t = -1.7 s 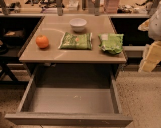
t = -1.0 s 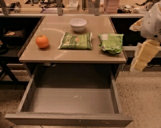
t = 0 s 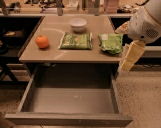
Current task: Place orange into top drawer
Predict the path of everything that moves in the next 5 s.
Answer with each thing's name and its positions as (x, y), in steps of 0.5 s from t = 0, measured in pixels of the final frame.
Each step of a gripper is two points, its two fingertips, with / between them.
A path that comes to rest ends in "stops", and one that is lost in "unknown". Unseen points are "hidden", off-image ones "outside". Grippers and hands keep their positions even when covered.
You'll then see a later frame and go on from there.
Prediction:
robot gripper with yellow fingers: (121, 72)/(115, 31) (104, 69)/(105, 33) (95, 66)/(99, 33) (90, 65)/(94, 31) (80, 62)/(85, 29) (70, 59)/(76, 28) (65, 58)/(73, 27) (59, 53)/(68, 25) (56, 52)/(66, 24) (50, 50)/(60, 24) (45, 48)/(54, 21)

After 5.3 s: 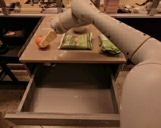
orange: (42, 41) (42, 41) (42, 41) (42, 42) (42, 42) (41, 42) (41, 42) (42, 42) (45, 45) (50, 49) (53, 55)
robot gripper with yellow fingers: (41, 45)/(50, 19) (39, 46)/(48, 21) (38, 48)/(47, 24) (38, 48)/(45, 29) (39, 48)/(44, 34) (39, 48)/(43, 38) (39, 48)/(42, 39) (41, 48)/(43, 38) (44, 50)/(47, 40) (48, 55)/(51, 45) (51, 61)/(54, 51)

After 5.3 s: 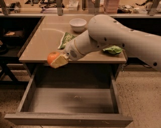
orange: (55, 59) (58, 69) (65, 78) (65, 79) (64, 83) (63, 86) (63, 86) (63, 88) (64, 89) (64, 90) (64, 91)
robot gripper with yellow fingers: (53, 66)/(56, 55) (55, 76)/(58, 64) (61, 85)/(65, 73) (61, 87)/(65, 74) (61, 90)/(64, 79) (60, 92)/(63, 81) (59, 92)/(63, 82) (60, 94)/(63, 83) (60, 95)/(63, 85) (60, 96)/(64, 86) (60, 97)/(64, 87)

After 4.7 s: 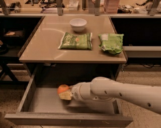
orange: (64, 91) (65, 92) (65, 93) (64, 93) (62, 95) (65, 92) (67, 90) stops
robot gripper with yellow fingers: (60, 97)/(64, 87) (60, 98)/(64, 87) (61, 98)/(64, 88) (60, 98)/(63, 88) (58, 101)/(62, 90) (59, 100)/(64, 88) (56, 102)/(65, 86) (59, 103)/(69, 87) (62, 103)/(74, 88) (72, 111)/(90, 96) (75, 112)/(95, 96)

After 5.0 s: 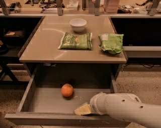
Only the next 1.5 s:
robot gripper with yellow fingers: (75, 112)/(95, 96) (80, 105)/(101, 91) (86, 92)/(109, 81) (89, 84)/(113, 72)

